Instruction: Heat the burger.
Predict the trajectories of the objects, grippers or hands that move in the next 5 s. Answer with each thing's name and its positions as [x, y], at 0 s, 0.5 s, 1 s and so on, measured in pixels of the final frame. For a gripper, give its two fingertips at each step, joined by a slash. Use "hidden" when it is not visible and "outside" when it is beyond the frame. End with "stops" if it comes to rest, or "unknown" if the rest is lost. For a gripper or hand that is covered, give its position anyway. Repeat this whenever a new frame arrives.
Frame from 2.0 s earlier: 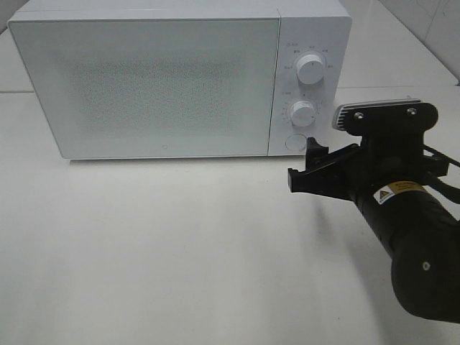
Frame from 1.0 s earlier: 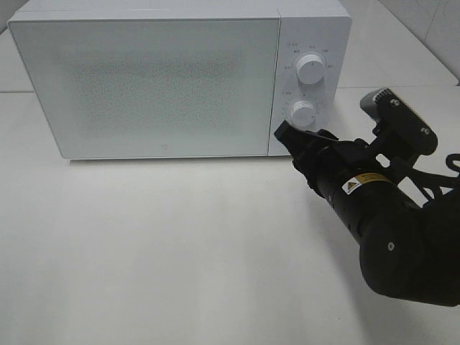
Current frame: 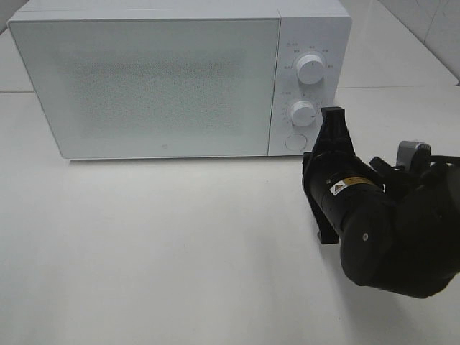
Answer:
white microwave door: [149, 88] [149, 88] [149, 88] [149, 88] [149, 88] [149, 88] [149, 88] [146, 109] [102, 144] [63, 173] [45, 180]
right gripper: [313, 157]/[313, 162] [305, 148]/[305, 153] [300, 146]/[300, 152] [299, 144]/[299, 149] [296, 142]/[296, 147] [297, 141]/[297, 147] [295, 139]/[295, 145] stops

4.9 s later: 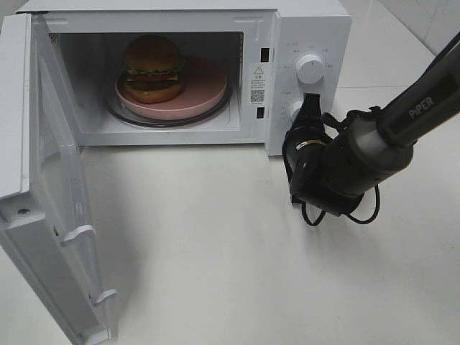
right gripper: [295, 139]/[295, 144] [282, 150]/[283, 156] [268, 161]/[271, 167] [265, 177]/[269, 183] [278, 187]/[282, 194] [289, 151]/[292, 163] [280, 115]/[291, 140] [244, 119]/[253, 152] [212, 119]/[220, 152] [187, 115]/[194, 147] [177, 111]/[182, 143]

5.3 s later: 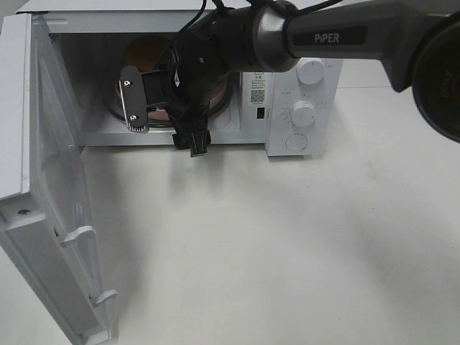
pink plate: [171, 88] [171, 88] [171, 88] [176, 91] [178, 94] [179, 98] [177, 105] [181, 114] [205, 125] [231, 137] [270, 149]
burger: [152, 70] [152, 70] [152, 70] [158, 72] [159, 74] [159, 77] [156, 85] [160, 94] [182, 103] [205, 113] [242, 122]
right gripper: [174, 109]/[179, 141] [178, 106]/[182, 137] [176, 105]/[178, 127] [180, 106]/[180, 115] [184, 110]/[186, 119] [188, 114]/[189, 123] [188, 122]/[189, 131] [198, 131]/[200, 140] [228, 142]/[229, 151] [260, 153]/[262, 162] [310, 164]/[312, 174]

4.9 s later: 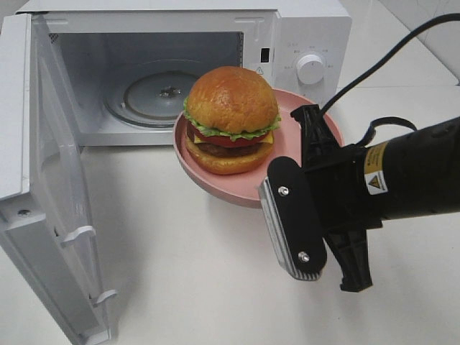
pink plate: [259, 147] [315, 156] [371, 165] [429, 163] [457, 171] [459, 207] hidden [459, 257] stops
burger: [231, 121] [288, 125] [346, 129] [410, 130] hidden hidden hidden hidden hidden hidden hidden
right gripper: [299, 162]/[300, 172] [356, 171]/[358, 182] [414, 180]/[415, 191] [451, 180]/[451, 190] [459, 190]/[459, 200] [459, 225]/[459, 233] [459, 249]/[459, 257] [459, 256]/[459, 265] [459, 256]/[459, 265] [459, 242]/[424, 271] [459, 224]/[418, 251]

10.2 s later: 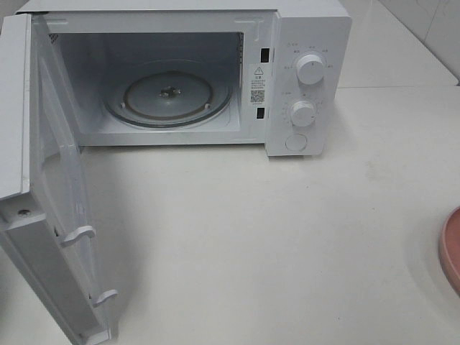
white microwave door: [45, 180] [47, 179] [58, 171] [127, 125] [148, 98] [149, 93] [149, 90] stops
left gripper: outside outside outside [95, 97]/[101, 102] [137, 78]/[142, 83] [180, 57]/[186, 61] [217, 48]/[224, 51] [230, 59]/[237, 62] [187, 94]/[194, 96] [111, 144]/[118, 144] [45, 187]/[52, 185]

